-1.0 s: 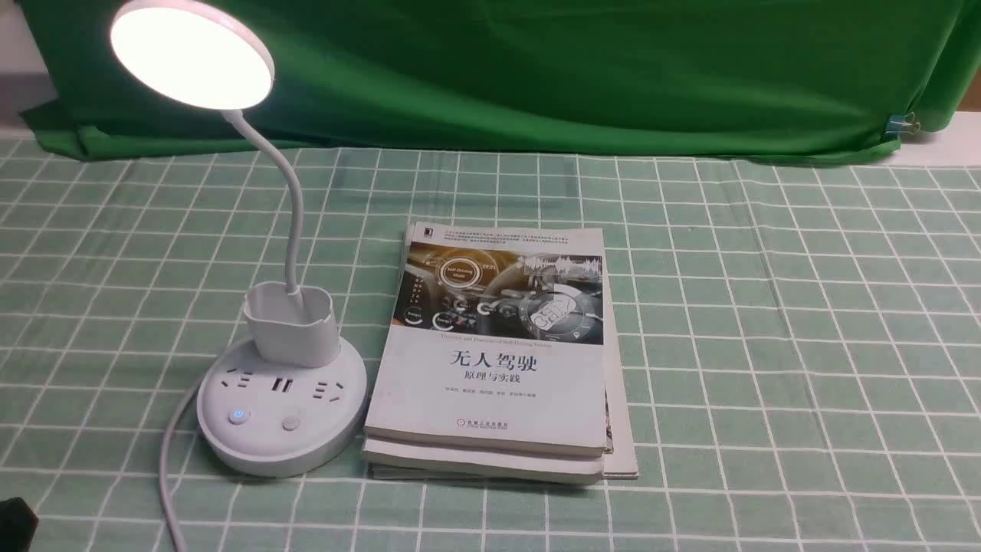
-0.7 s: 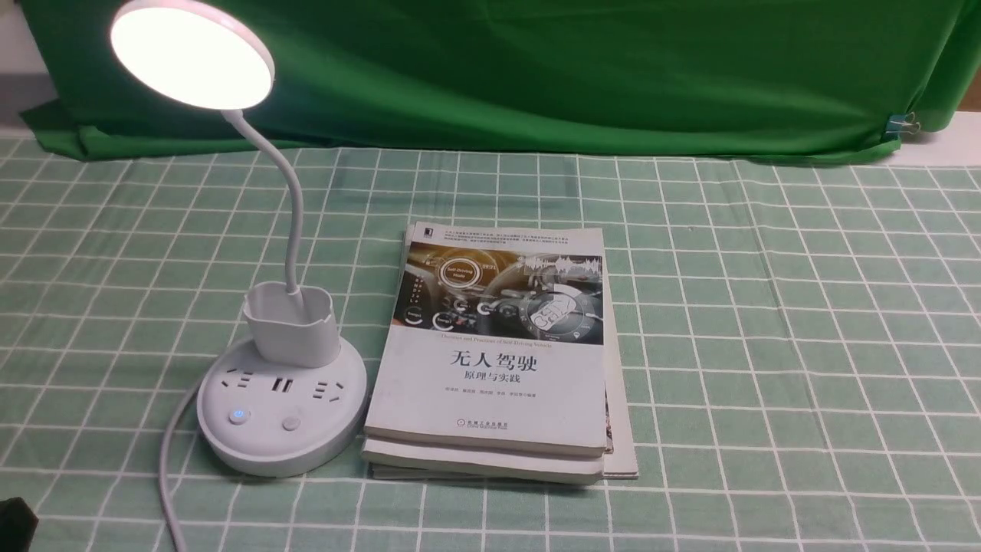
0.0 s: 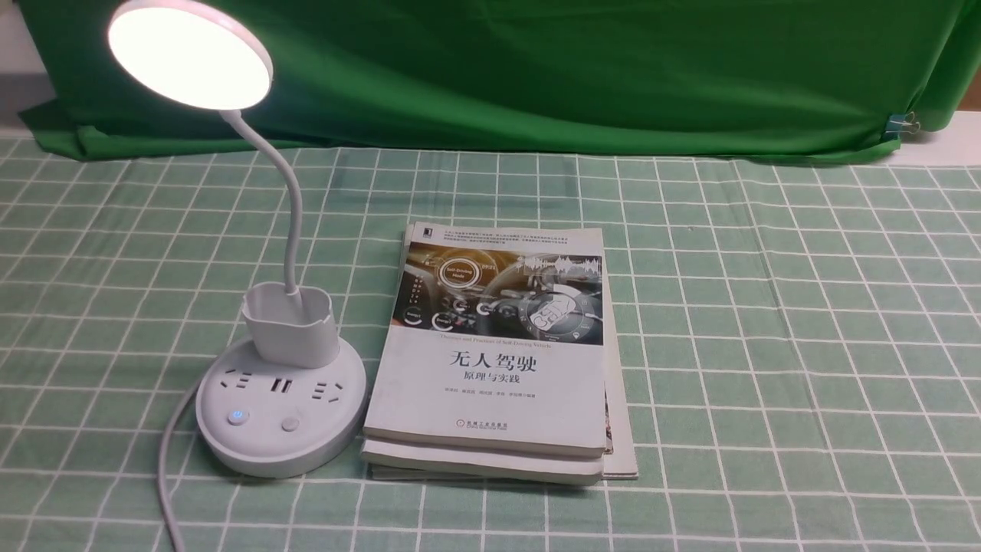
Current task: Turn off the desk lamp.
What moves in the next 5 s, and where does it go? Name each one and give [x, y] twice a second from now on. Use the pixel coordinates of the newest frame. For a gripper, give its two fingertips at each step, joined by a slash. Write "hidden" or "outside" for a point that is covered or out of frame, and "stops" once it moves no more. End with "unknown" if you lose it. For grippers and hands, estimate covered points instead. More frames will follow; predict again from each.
robot's left gripper: outside [125, 423]/[125, 423] [272, 430]/[273, 431] [289, 411]/[289, 411] [292, 435]/[292, 435] [288, 402]/[289, 402] [297, 426]/[298, 426] [293, 384]/[294, 384] [271, 377]/[271, 377] [111, 368]/[112, 368] [99, 454]/[99, 454]

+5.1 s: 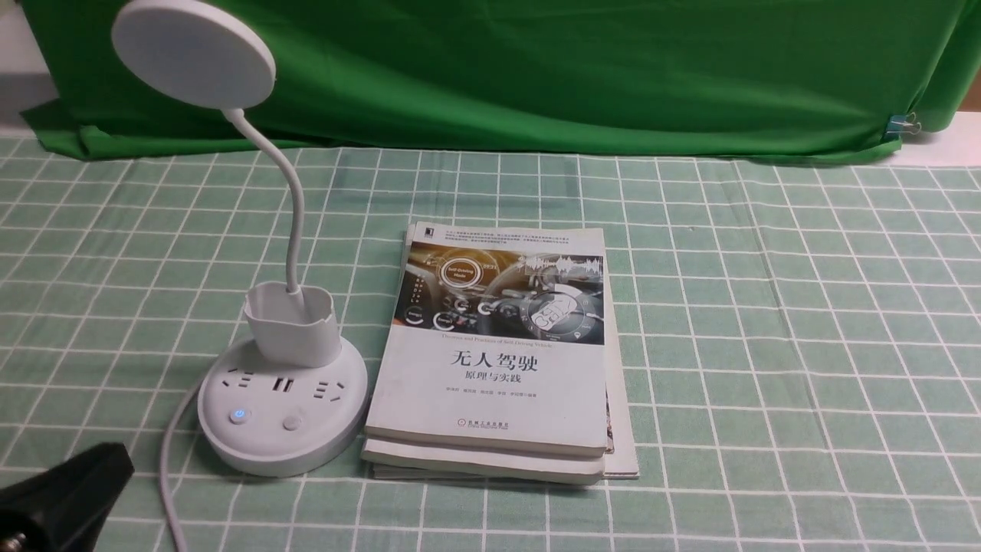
robot's left gripper: [103, 464]/[103, 464] [92, 459]/[93, 459] outside outside outside outside outside outside [12, 527]/[12, 527] stops

